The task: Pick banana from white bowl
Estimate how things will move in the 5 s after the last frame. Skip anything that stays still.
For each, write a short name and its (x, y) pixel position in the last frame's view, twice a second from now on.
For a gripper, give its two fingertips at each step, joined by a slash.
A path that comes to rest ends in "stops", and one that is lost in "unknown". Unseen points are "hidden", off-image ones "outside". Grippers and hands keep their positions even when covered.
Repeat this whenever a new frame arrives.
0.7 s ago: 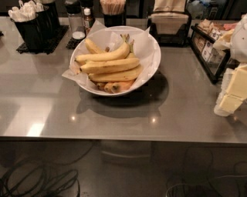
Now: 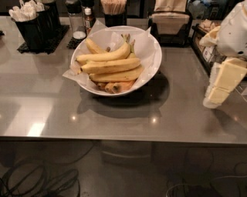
robot gripper: (201, 43)/(210, 106) (155, 40)/(172, 94) (140, 37)/(160, 89) (133, 40)/(149, 90) (127, 42)/(142, 88) (121, 44)/(136, 86) (116, 45)/(130, 84) (109, 47)/(124, 82) (110, 54)/(119, 80) (112, 60)/(116, 78) (114, 60)/(117, 75)

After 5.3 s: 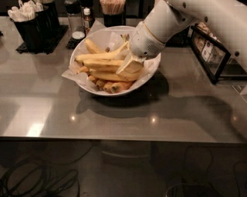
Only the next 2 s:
yellow banana: (112, 65) (114, 65) (115, 68) (119, 72) (130, 78)
robot gripper: (115, 59)/(118, 73) (118, 60)/(121, 74) (119, 63)/(123, 78) (125, 67)/(129, 83) (139, 71)/(143, 92)

